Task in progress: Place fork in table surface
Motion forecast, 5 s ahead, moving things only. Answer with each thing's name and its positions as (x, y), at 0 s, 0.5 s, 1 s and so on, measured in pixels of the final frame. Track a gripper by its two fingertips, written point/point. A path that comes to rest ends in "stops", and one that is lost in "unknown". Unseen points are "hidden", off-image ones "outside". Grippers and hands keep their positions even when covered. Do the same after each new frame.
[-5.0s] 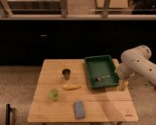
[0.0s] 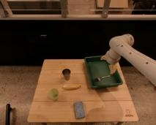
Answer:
robot's right gripper: (111, 73)/(101, 60) (111, 72)/(101, 59) (109, 73)/(100, 61) (110, 73)/(100, 61) (109, 73)/(99, 61) (108, 74)/(98, 62) (108, 74)/(98, 63) (108, 75)/(98, 64) (107, 75)/(97, 65) (107, 77)/(97, 67) (108, 79)/(98, 69)

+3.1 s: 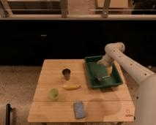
metal fork: (102, 78) (102, 78) (102, 78) (102, 78) (102, 78) (102, 77) (101, 76) (101, 76) (100, 75) (100, 74) (99, 73)
robot's right gripper: (107, 74)/(98, 64) (107, 75)/(97, 64) (107, 76)/(97, 65) (107, 77)/(97, 67) (109, 79)/(98, 69) (109, 81)/(99, 72) (109, 82)/(99, 73) (110, 82)/(99, 73) (106, 79)/(101, 74) (104, 77)/(103, 76) (105, 74)/(104, 73)

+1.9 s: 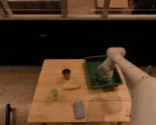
metal fork: (102, 78) (102, 77) (101, 77) (101, 76) (100, 75) (100, 74) (99, 73) (99, 73) (98, 72) (98, 71) (97, 70)
robot's right gripper: (108, 79)/(98, 69) (109, 81)/(99, 71) (109, 82)/(99, 72) (109, 82)/(99, 73) (107, 80)/(101, 74) (104, 77)/(103, 76) (105, 75)/(104, 75) (105, 72)/(105, 71) (105, 68)/(104, 68) (102, 67)/(101, 66) (101, 66)/(100, 66)

